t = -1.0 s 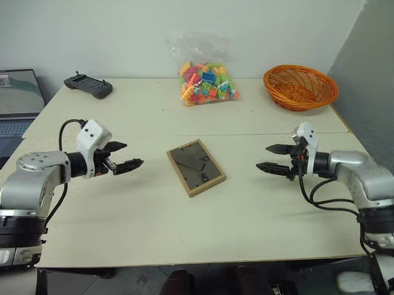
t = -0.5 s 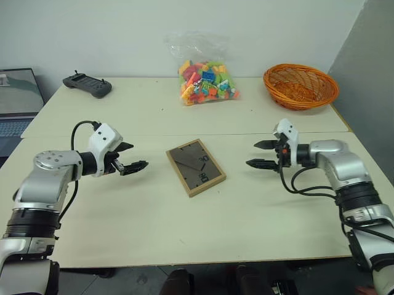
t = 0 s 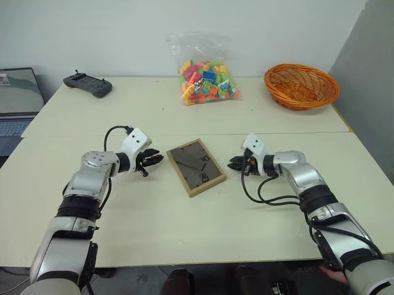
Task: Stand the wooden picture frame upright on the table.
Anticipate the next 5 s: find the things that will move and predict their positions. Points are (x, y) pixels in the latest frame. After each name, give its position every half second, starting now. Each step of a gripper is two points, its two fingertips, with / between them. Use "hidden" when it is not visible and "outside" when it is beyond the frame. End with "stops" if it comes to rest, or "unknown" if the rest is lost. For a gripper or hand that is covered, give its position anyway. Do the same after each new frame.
wooden picture frame: (196, 167) (192, 170) (189, 170) (188, 170) (185, 170) (183, 166) (186, 138) (191, 132) (190, 132) (188, 135) (190, 138)
left gripper: (159, 151)/(164, 157) (169, 159)/(169, 161) (164, 165)/(165, 168) (171, 178)/(168, 180) (187, 179)/(182, 183) (190, 177)/(186, 181) (196, 157)/(193, 161) (201, 154)/(198, 157) (200, 155)/(197, 159) (197, 158)/(194, 162) (198, 162)/(195, 165)
right gripper: (230, 160)/(227, 165) (215, 168)/(215, 170) (219, 161)/(219, 162) (218, 160)/(218, 162) (206, 166)/(206, 168) (208, 167)/(207, 168) (222, 149)/(220, 152) (210, 124)/(202, 138) (198, 117)/(186, 139) (211, 123)/(204, 142) (202, 121)/(193, 142)

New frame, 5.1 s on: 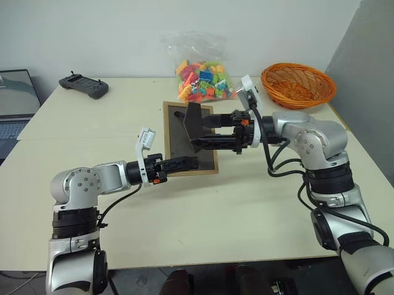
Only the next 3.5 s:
wooden picture frame: (190, 139) (192, 144) (193, 148) (200, 156) (202, 152) (204, 141) (200, 126) (204, 138)
left gripper: (198, 162)/(195, 166) (198, 167)/(195, 171) (199, 168)/(196, 172) (205, 175)/(201, 179) (200, 165)/(196, 171) (172, 139)/(174, 146) (159, 148)/(183, 164) (158, 150)/(181, 165)
right gripper: (200, 120)/(190, 142) (217, 125)/(209, 138) (219, 141)/(220, 122) (213, 149)/(208, 127) (215, 142)/(212, 133) (217, 141)/(216, 134) (206, 142)/(202, 148) (210, 152)/(206, 159)

